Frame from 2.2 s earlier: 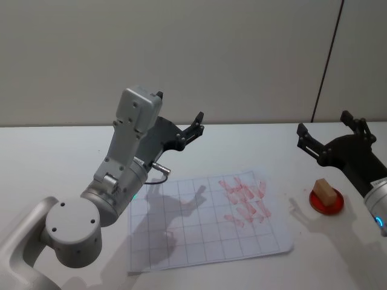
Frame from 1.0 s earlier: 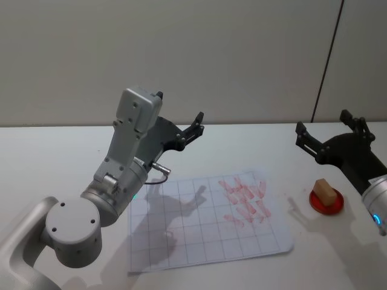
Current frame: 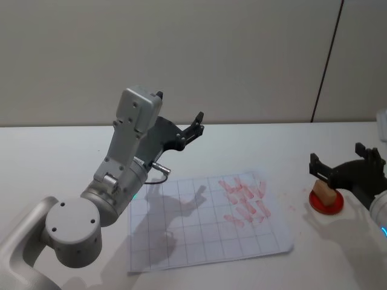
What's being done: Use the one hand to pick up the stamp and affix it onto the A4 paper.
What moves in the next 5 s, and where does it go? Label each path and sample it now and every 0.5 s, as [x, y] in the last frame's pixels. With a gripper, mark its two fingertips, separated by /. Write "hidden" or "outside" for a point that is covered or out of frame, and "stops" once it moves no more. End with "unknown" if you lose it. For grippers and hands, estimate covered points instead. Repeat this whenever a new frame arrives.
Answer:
wooden stamp: [325, 192] [325, 192] [325, 192] [325, 192] [325, 192] [329, 190] [335, 192] [335, 195] [333, 196] [325, 183] [306, 163]
robot's right gripper: [313, 160]/[354, 149] [311, 175]/[350, 165] [306, 185]/[342, 174] [311, 190]/[335, 182] [319, 190]/[327, 187] [323, 189]/[331, 186] [330, 191]/[339, 189] [331, 196]/[339, 194] [328, 196]/[335, 194] [320, 181]/[328, 179] [304, 155]/[312, 152]

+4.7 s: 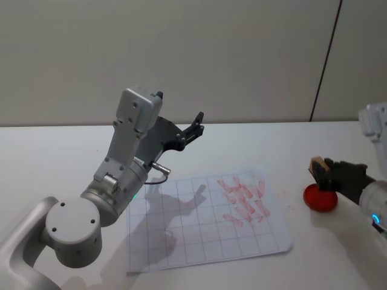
wooden stamp: [320, 169] [297, 159] [272, 185] [270, 204] [268, 212] [265, 220] [264, 221] [264, 217] [263, 182] [287, 158] [321, 159]
robot's right gripper: [314, 165]/[323, 163] [292, 158]/[300, 155] [268, 184]/[276, 180] [266, 204]/[273, 199] [262, 215]/[269, 211] [259, 225]/[266, 220] [260, 231]/[267, 227] [260, 223]/[267, 219] [257, 185]/[265, 182] [280, 155]/[288, 152] [318, 159]/[327, 156]

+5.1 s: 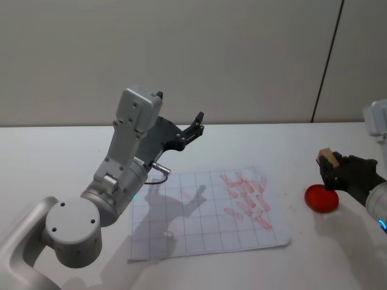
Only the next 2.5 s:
wooden stamp: [328, 161] [331, 172] [327, 183] [325, 192] [325, 195] [325, 196]
robot's right gripper: [323, 162]/[332, 159] [326, 172]/[334, 169] [321, 183]/[329, 181] [317, 193]/[333, 188] [314, 184]/[348, 173] [326, 159]/[366, 147]

